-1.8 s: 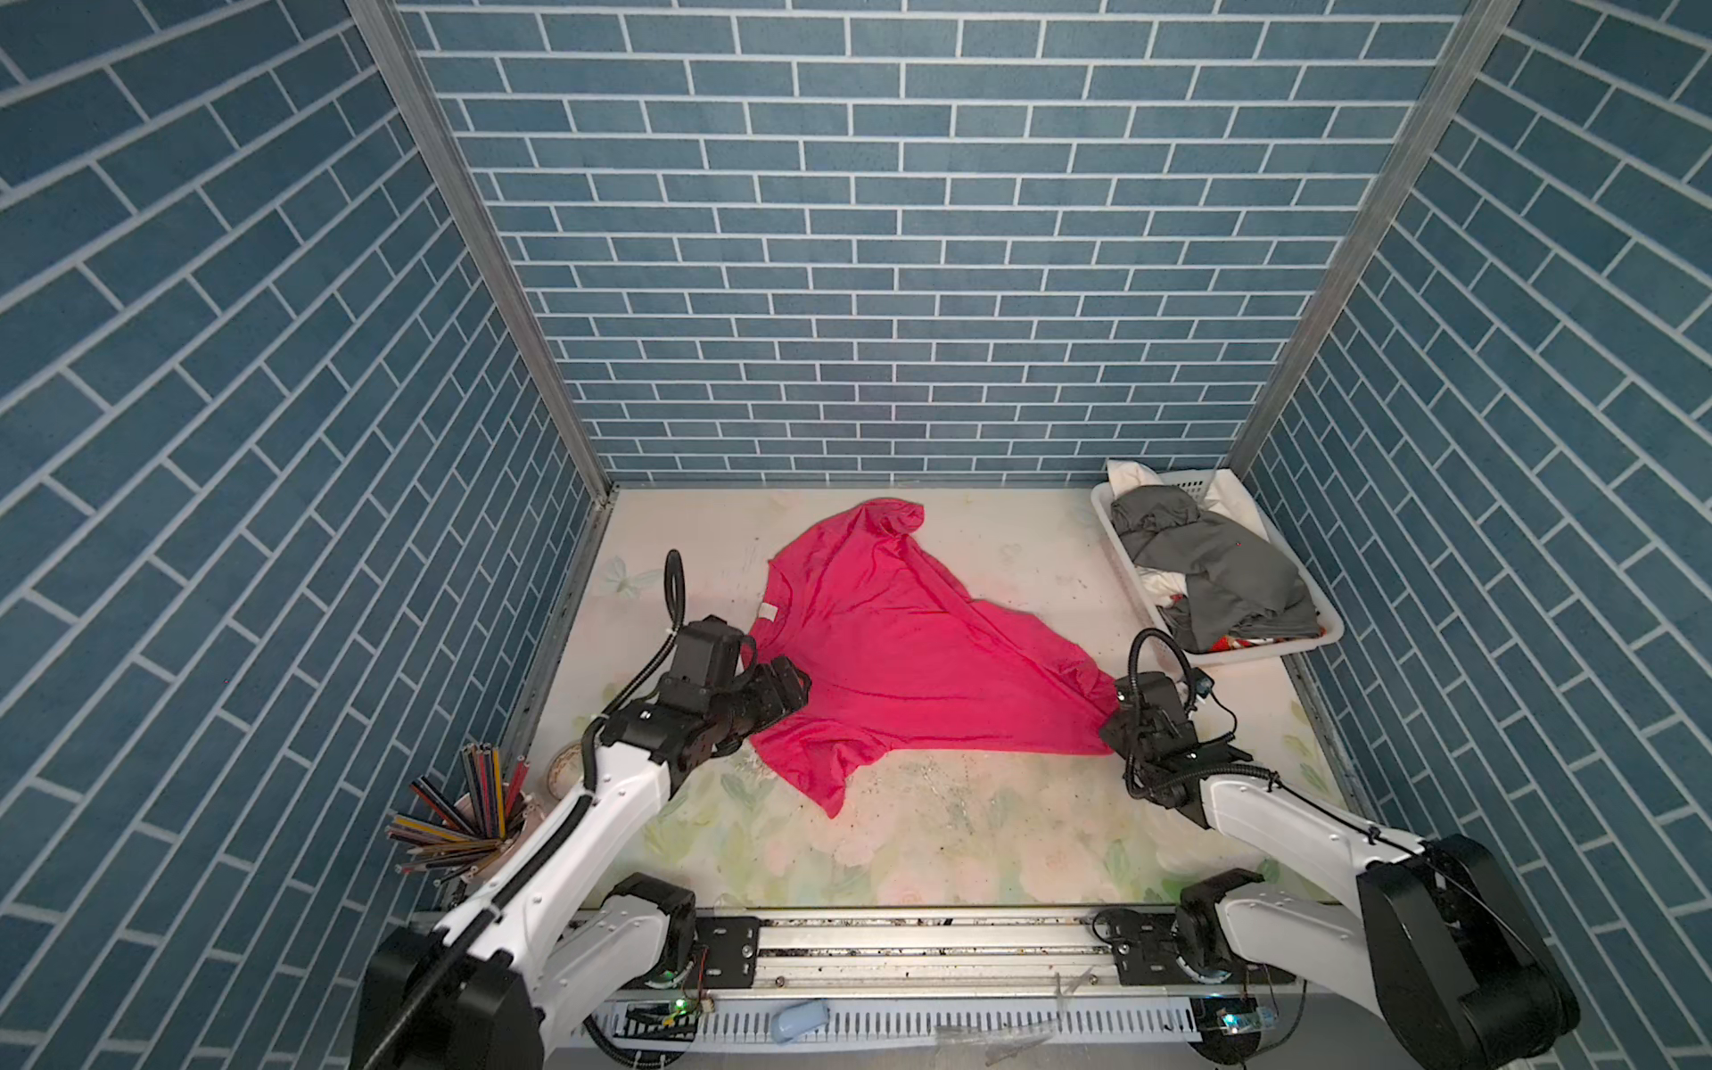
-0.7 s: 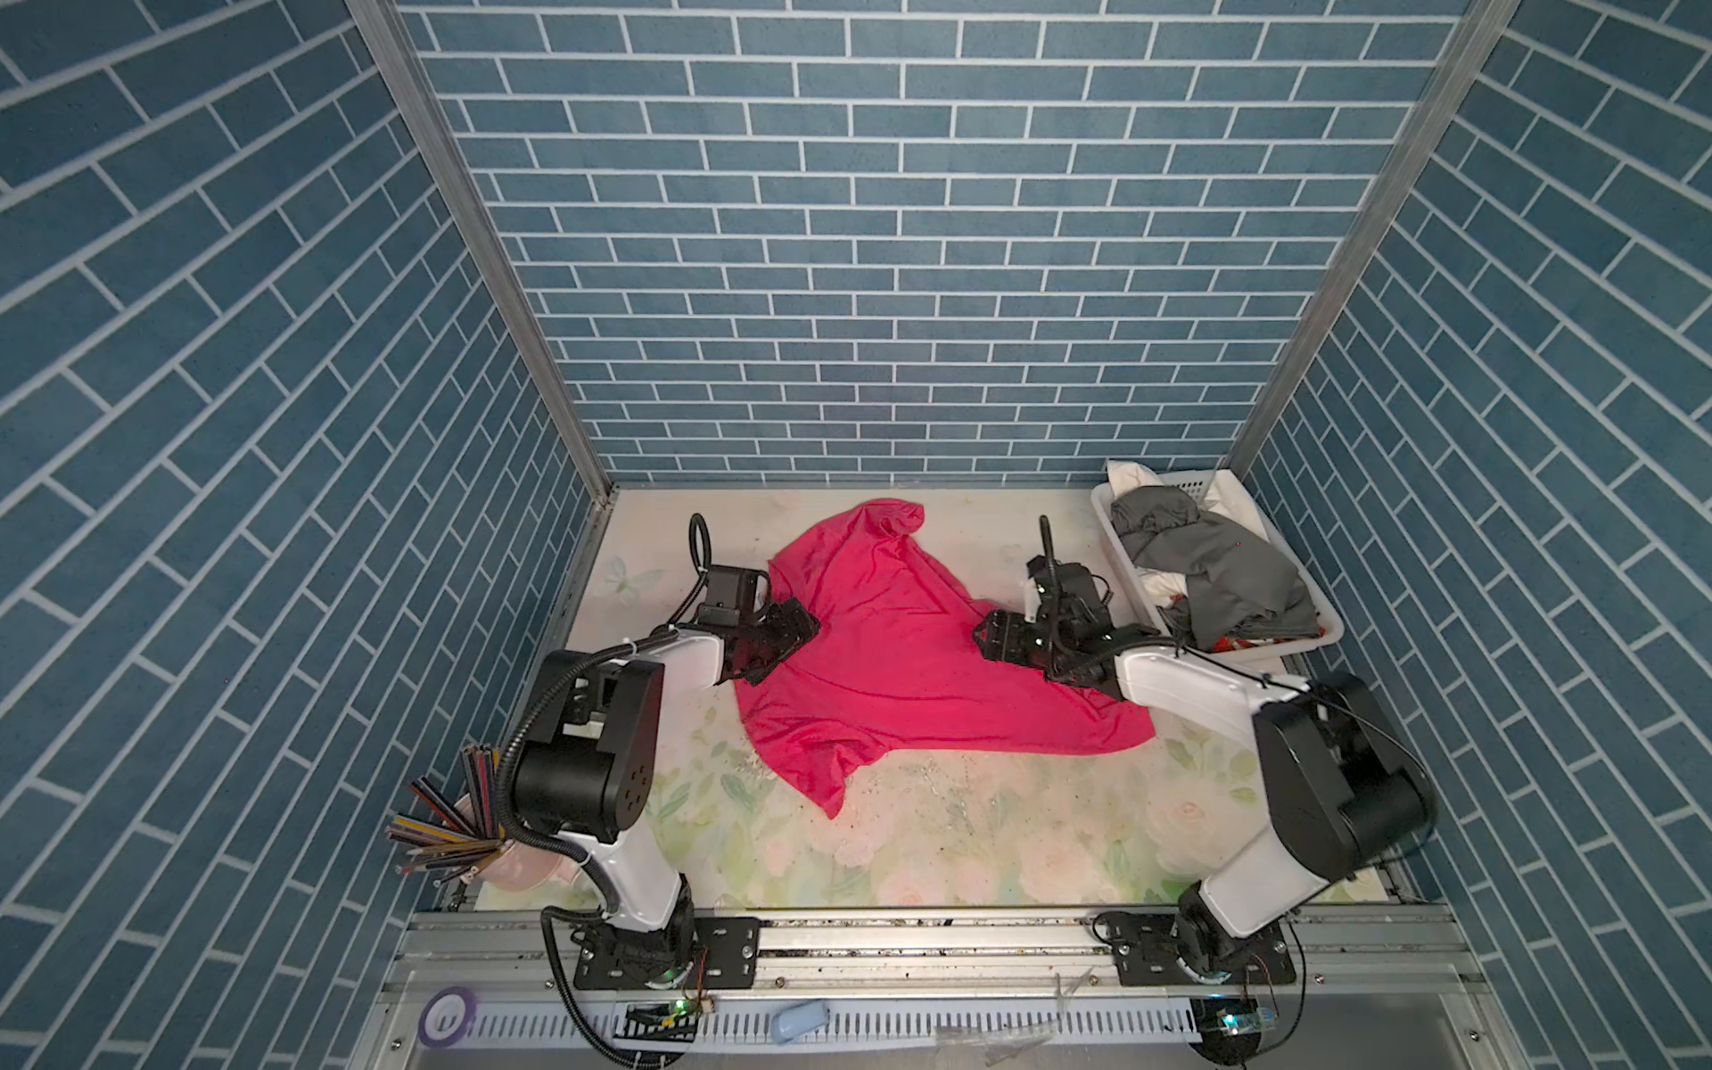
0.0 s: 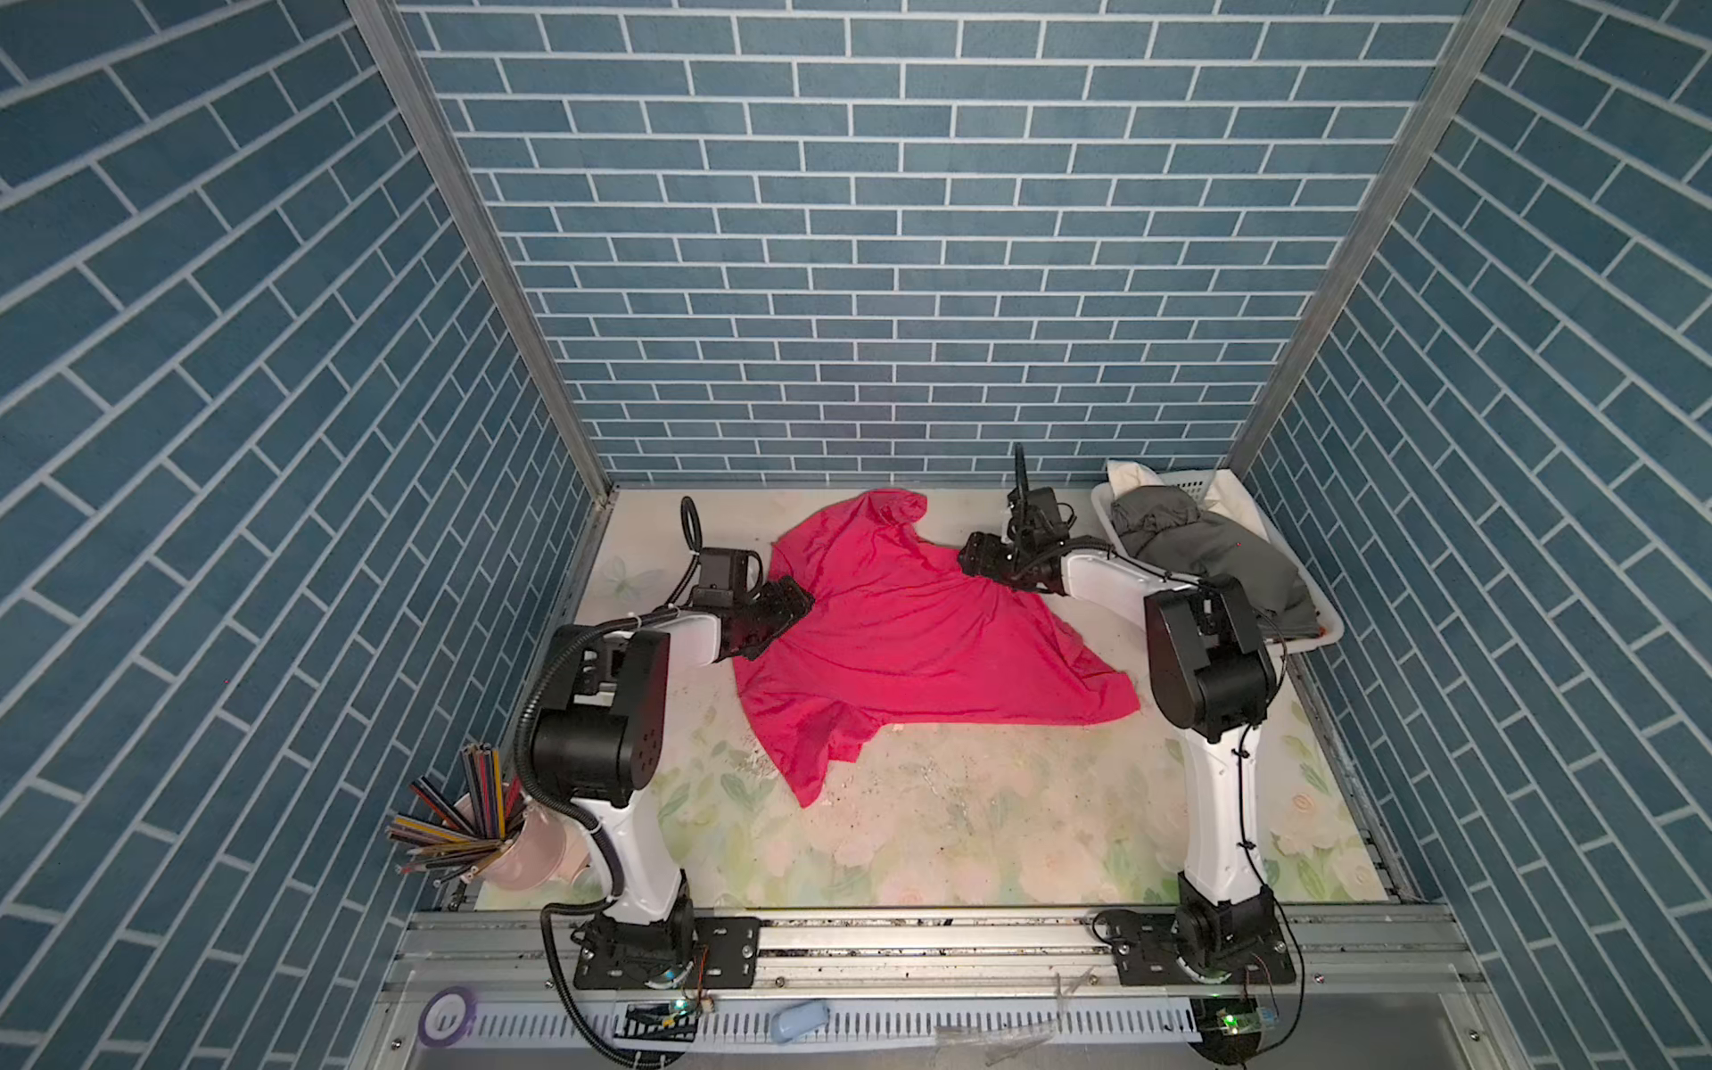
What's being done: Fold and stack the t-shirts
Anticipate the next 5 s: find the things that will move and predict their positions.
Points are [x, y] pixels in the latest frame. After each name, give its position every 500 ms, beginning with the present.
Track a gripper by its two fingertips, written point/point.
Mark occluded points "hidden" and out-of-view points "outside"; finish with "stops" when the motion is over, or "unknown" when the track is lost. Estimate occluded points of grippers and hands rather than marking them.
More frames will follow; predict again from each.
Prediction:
robot's left gripper: [776, 633]/[811, 602] [768, 595]/[806, 567] [750, 569]/[806, 553] [764, 649]/[819, 633] [783, 662]/[833, 646] [783, 661]/[834, 644] [778, 659]/[828, 641] [732, 695]/[776, 662] [744, 714]/[777, 687] [752, 693]/[773, 678] [751, 691]/[772, 677]
robot's right gripper: [960, 557]/[998, 568] [974, 528]/[1013, 536] [1008, 621]/[1062, 630] [1070, 717]/[1121, 758] [1080, 704]/[1098, 765] [1072, 685]/[1073, 739] [1074, 719]/[1074, 721] [1097, 683]/[1097, 684] stops

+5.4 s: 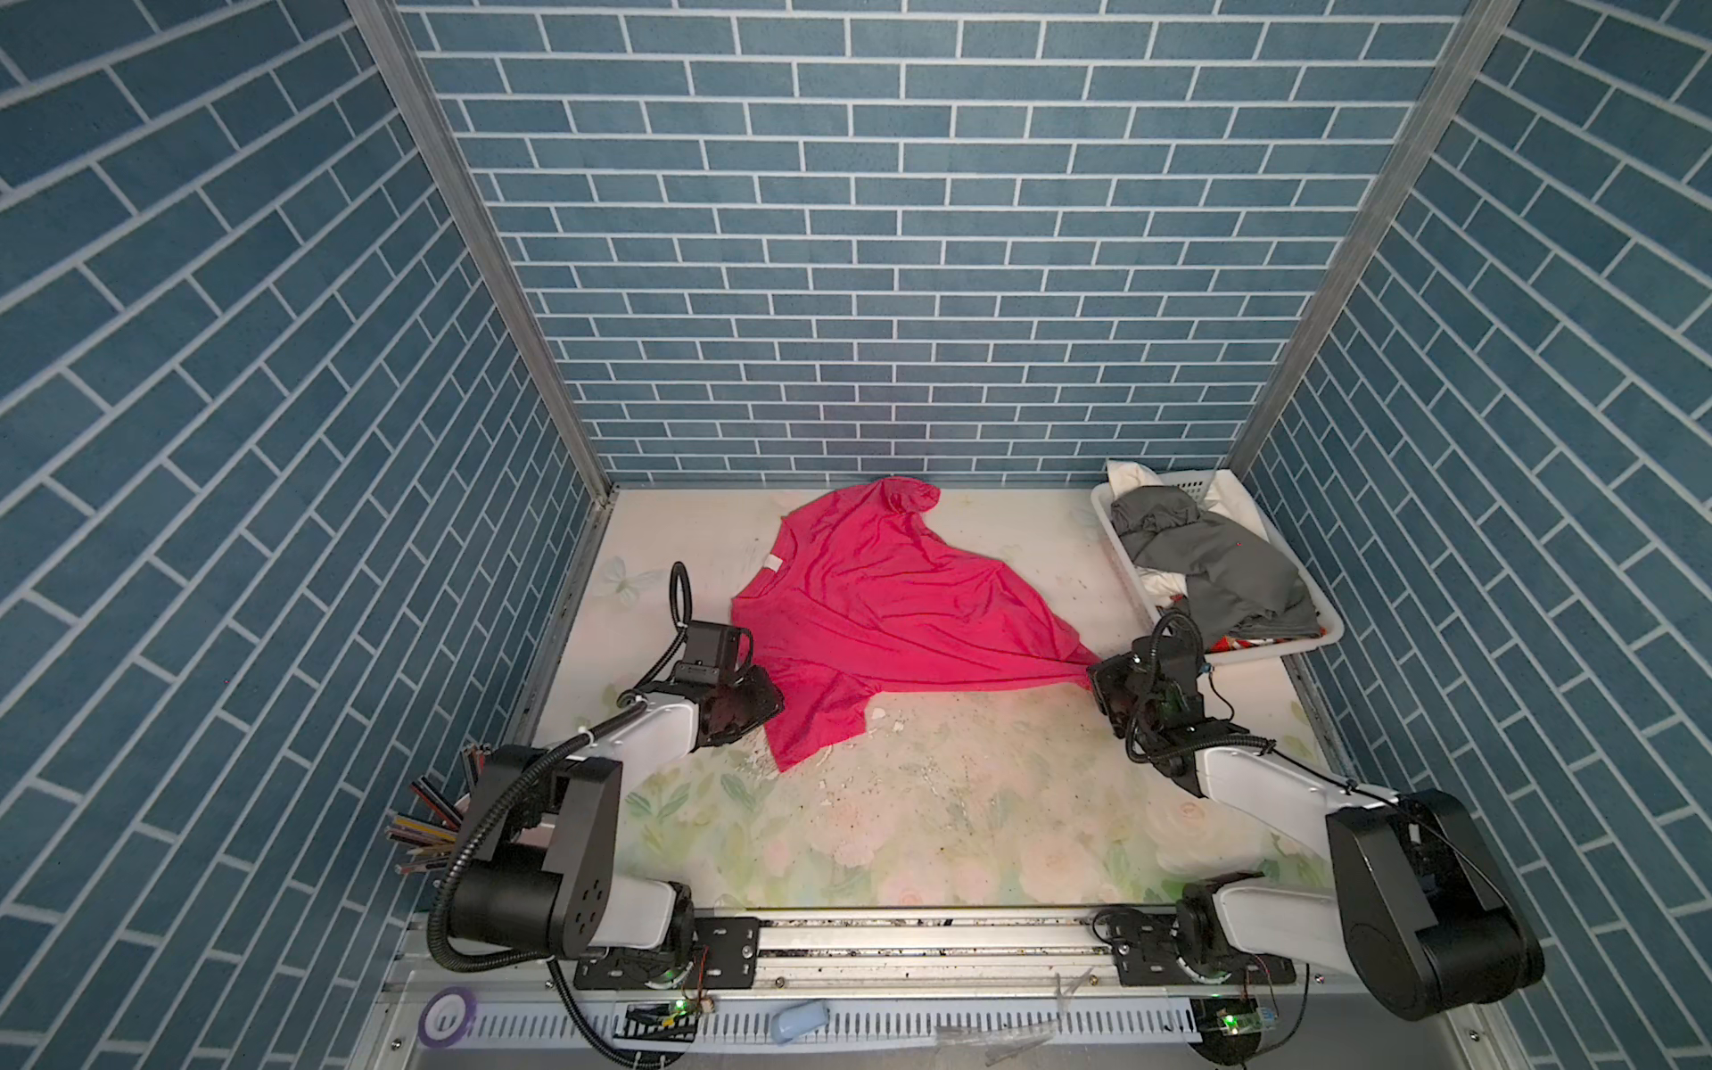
pink t-shirt: [893, 615] [893, 613] [893, 610] [923, 559] [895, 495] [827, 473] [874, 614] [879, 572] [866, 531] [856, 480] [870, 607]
robot's left gripper: [758, 718]/[784, 701] [785, 717]/[794, 712] [789, 680]/[791, 679] [764, 553]/[765, 553] [659, 350]/[660, 350] [483, 178]/[484, 177] [702, 467]/[703, 467] [717, 441]/[718, 440] [668, 364]/[669, 364] [498, 275]/[500, 274] [644, 366]/[645, 365]
robot's right gripper: [1095, 671]/[1096, 671] [1095, 668]/[1095, 669] [1093, 651]/[1093, 652] [1099, 557]/[1100, 558] [1166, 377]/[1167, 378] [1243, 288]/[1244, 287] [1046, 493]/[1046, 493] [1034, 467]/[1035, 468] [1072, 418]/[1073, 419] [1190, 360]/[1191, 359] [1080, 448]/[1081, 448]

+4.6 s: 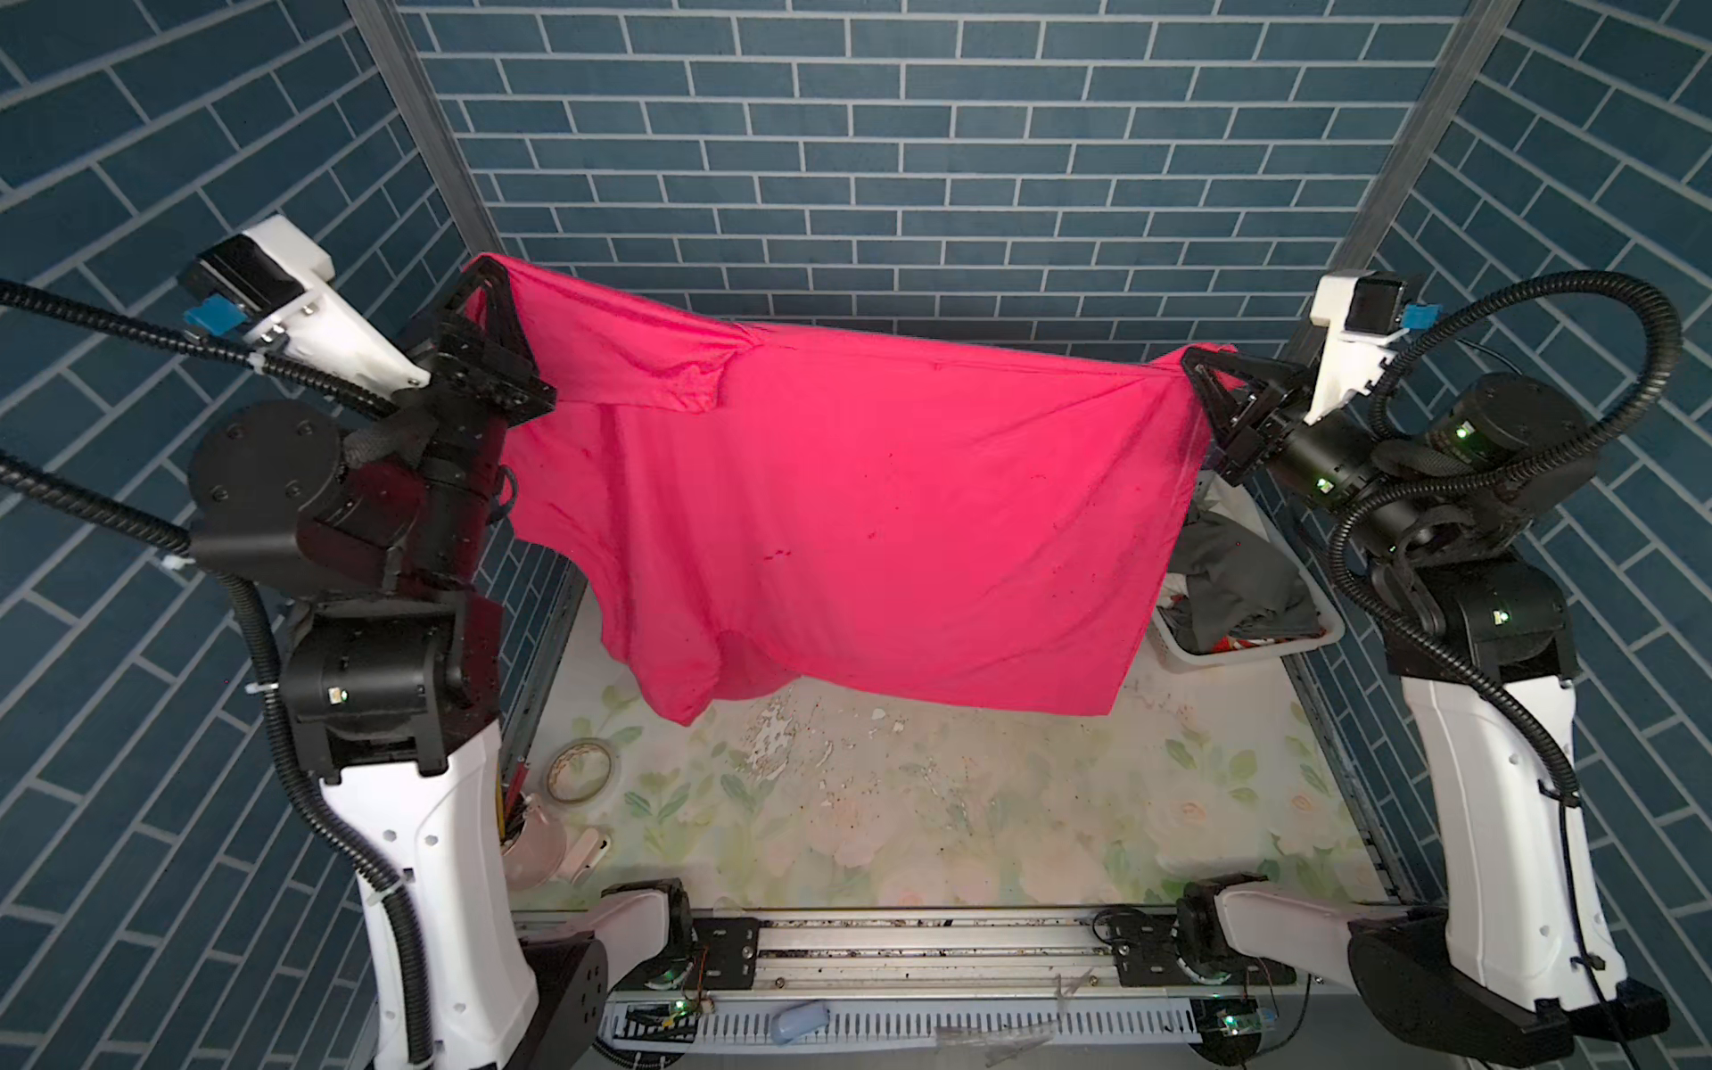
pink t-shirt: [851, 500] [875, 634] [882, 621] [887, 500] [863, 487] [865, 608] [885, 678] [894, 661] stops
robot's left gripper: [497, 264]/[499, 263] [687, 433]/[687, 432] [746, 481]/[747, 481] [683, 343]/[684, 343] [514, 305]/[516, 305] [623, 323]/[625, 323] [764, 551]/[765, 551] [767, 490]/[768, 490] [770, 519]/[771, 519] [755, 515]/[756, 515] [767, 556]/[767, 556]
robot's right gripper: [1187, 353]/[1188, 352] [1058, 497]/[1059, 497] [1035, 525]/[1035, 525] [1106, 418]/[1107, 418] [1206, 401]/[1207, 400] [1135, 407]/[1136, 407] [1038, 579]/[1039, 579] [1033, 531]/[1034, 531] [1036, 546]/[1036, 546] [1043, 541]/[1044, 541] [1042, 560]/[1044, 561]

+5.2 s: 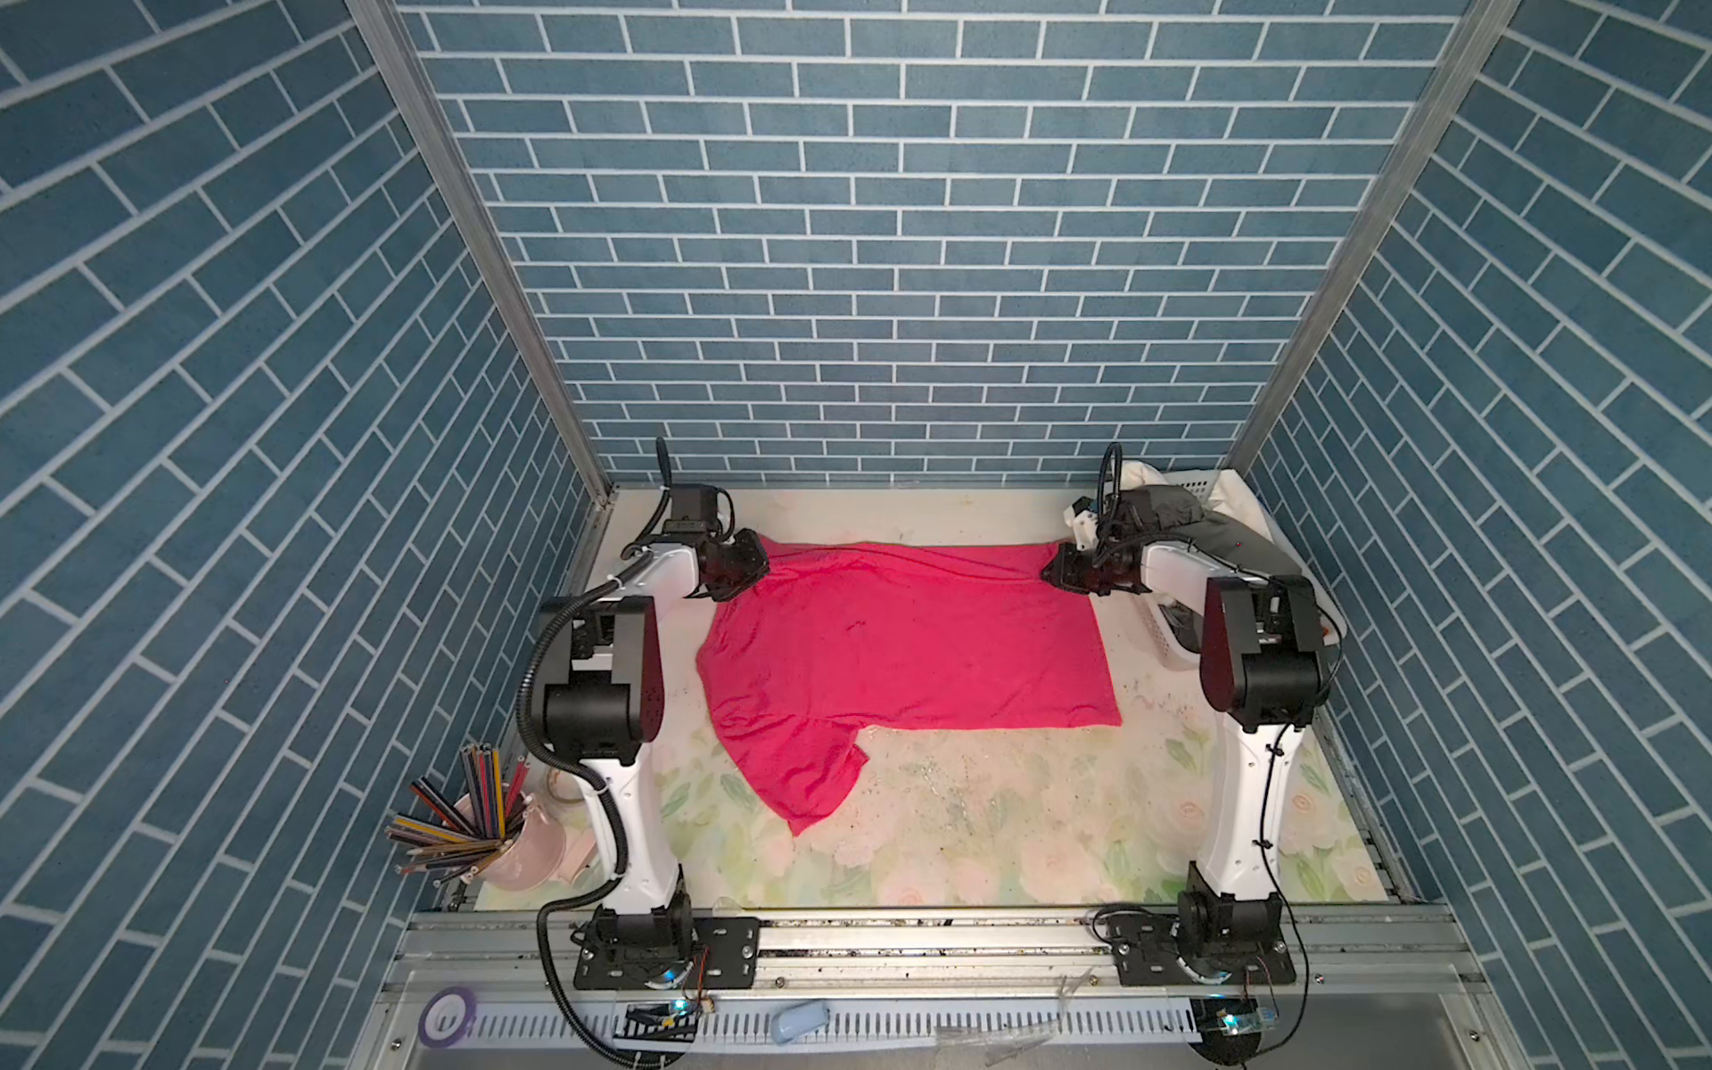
robot's left gripper: [767, 568]/[767, 567] [757, 566]/[758, 565] [757, 574]/[758, 574] [761, 600]/[761, 599] [742, 607]/[766, 588] [715, 541]/[758, 514] [775, 572]/[811, 544] [744, 572]/[780, 544] [730, 571]/[767, 544] [744, 577]/[779, 546] [729, 637]/[760, 608]
robot's right gripper: [1040, 574]/[1044, 575] [1051, 566]/[1052, 567] [1055, 581]/[1055, 581] [1052, 586]/[1056, 587] [1047, 582]/[1070, 590] [1045, 533]/[1084, 544] [1021, 562]/[1056, 576] [1022, 564]/[1059, 577] [1019, 570]/[1058, 582] [903, 560]/[942, 565] [860, 584]/[896, 593]

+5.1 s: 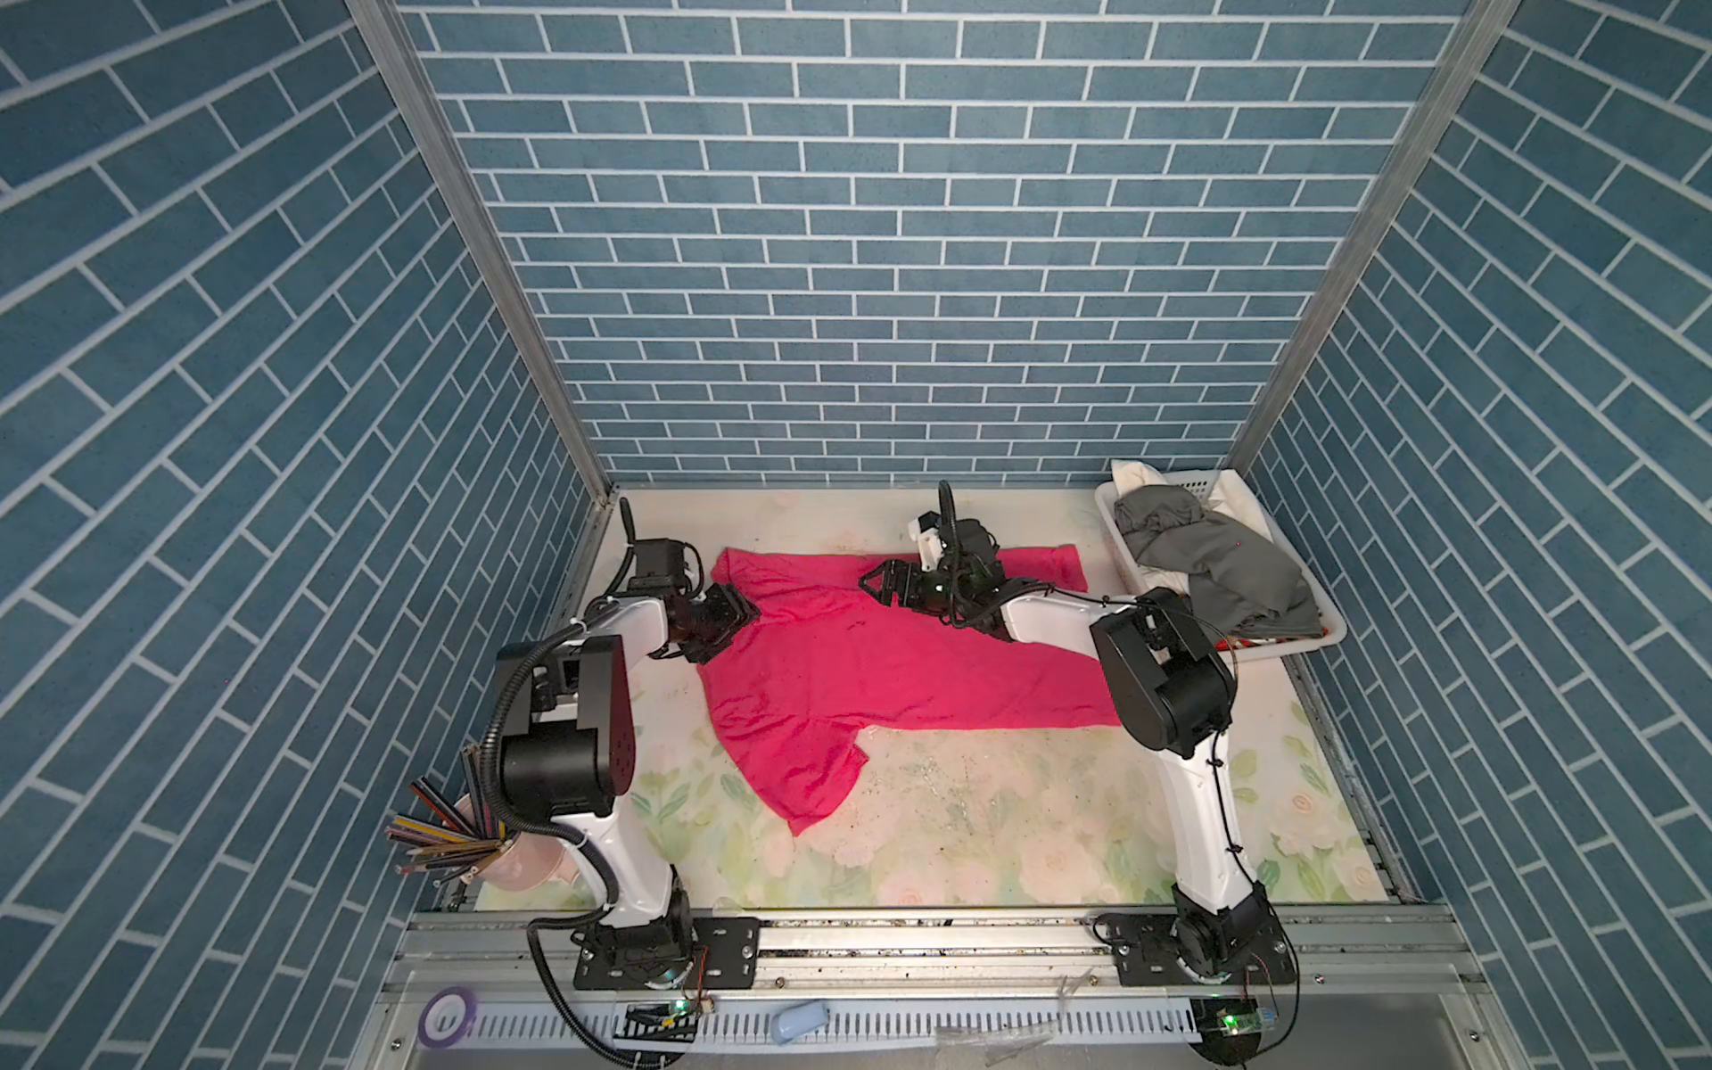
robot's left gripper: [733, 637]/[759, 612] [754, 623]/[757, 620] [774, 608]/[775, 607] [788, 588]/[789, 587] [779, 574]/[779, 573] [777, 559]/[777, 558] [776, 556]/[776, 556] [772, 552]/[772, 552] [772, 556]/[772, 555] [773, 570]/[773, 569] [768, 581]/[769, 580]
robot's right gripper: [861, 581]/[897, 590] [870, 590]/[904, 600] [872, 591]/[907, 601] [849, 603]/[883, 615] [839, 576]/[862, 606] [819, 579]/[836, 618] [825, 562]/[844, 592] [817, 564]/[837, 584] [818, 587]/[841, 601] [828, 590]/[850, 605] [805, 596]/[836, 615]

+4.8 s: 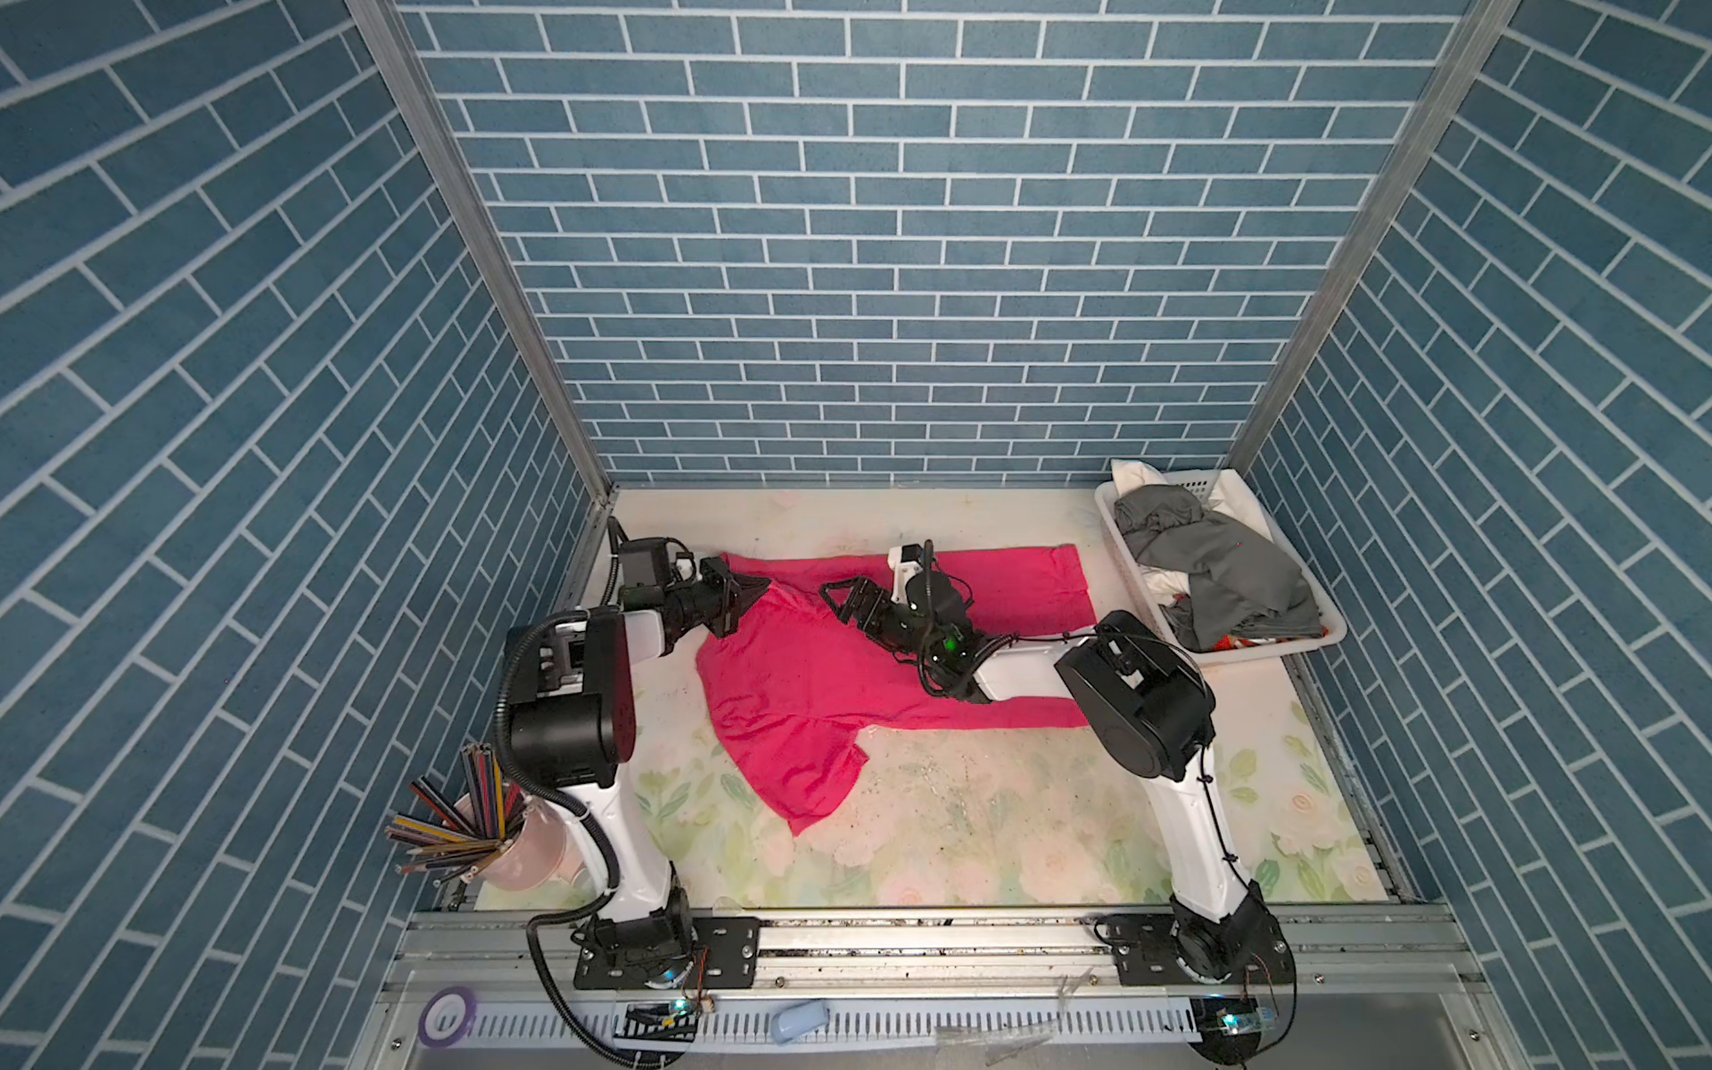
robot's left gripper: [769, 582]/[769, 581] [763, 568]/[763, 567] [763, 563]/[763, 562] [763, 563]/[763, 562] [765, 580]/[765, 579] [759, 617]/[764, 581] [759, 569]/[776, 529] [766, 581]/[784, 541] [758, 551]/[778, 516] [736, 556]/[766, 522] [734, 654]/[769, 619]
robot's right gripper: [820, 590]/[850, 611] [797, 613]/[831, 621] [804, 606]/[834, 606] [814, 605]/[824, 605] [826, 618]/[828, 618] [833, 632]/[834, 632] [833, 646]/[839, 645] [855, 611]/[893, 610] [900, 582]/[936, 589] [901, 576]/[939, 582] [882, 576]/[921, 579]

